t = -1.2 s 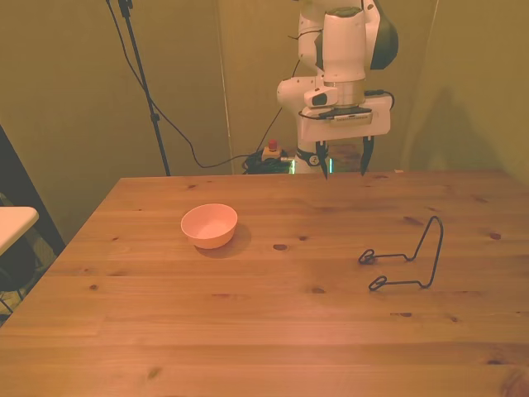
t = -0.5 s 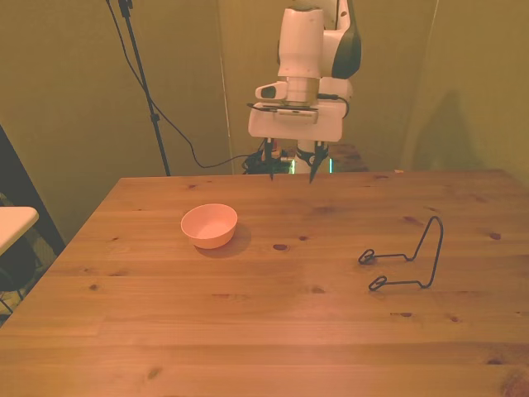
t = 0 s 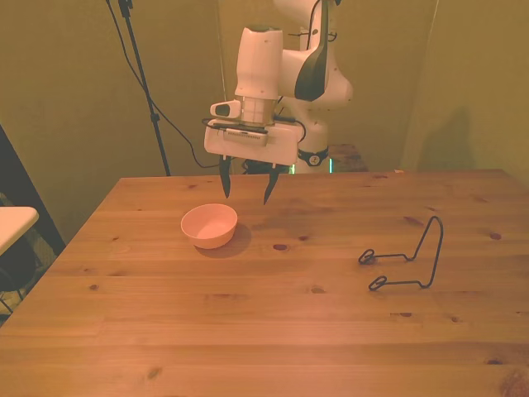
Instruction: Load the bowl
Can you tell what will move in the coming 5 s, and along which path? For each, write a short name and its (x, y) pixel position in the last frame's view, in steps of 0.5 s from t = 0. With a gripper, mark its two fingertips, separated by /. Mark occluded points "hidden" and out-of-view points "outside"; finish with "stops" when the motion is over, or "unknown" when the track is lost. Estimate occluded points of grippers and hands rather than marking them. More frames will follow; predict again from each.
pink bowl: (210, 226) (210, 226) (210, 226) (211, 226) (214, 226) (225, 225) (279, 211) (352, 208) (377, 211) (391, 221) (403, 235)
gripper: (231, 192)/(265, 198) (219, 220)/(252, 227) (219, 228)/(250, 236) (229, 233)/(244, 237) (233, 234)/(236, 235) (247, 231)/(247, 231) (308, 207)/(308, 207) (374, 191)/(374, 191) (395, 191)/(395, 191) (413, 203)/(413, 203) (424, 215)/(424, 215)

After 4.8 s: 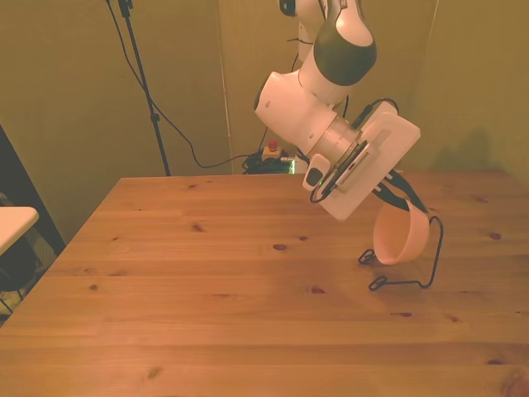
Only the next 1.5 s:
pink bowl: (401, 232) (405, 239) (405, 244) (404, 250)
gripper: (420, 211)/(420, 211) (424, 219)/(424, 219) (422, 228)/(422, 228) (422, 229)/(423, 227)

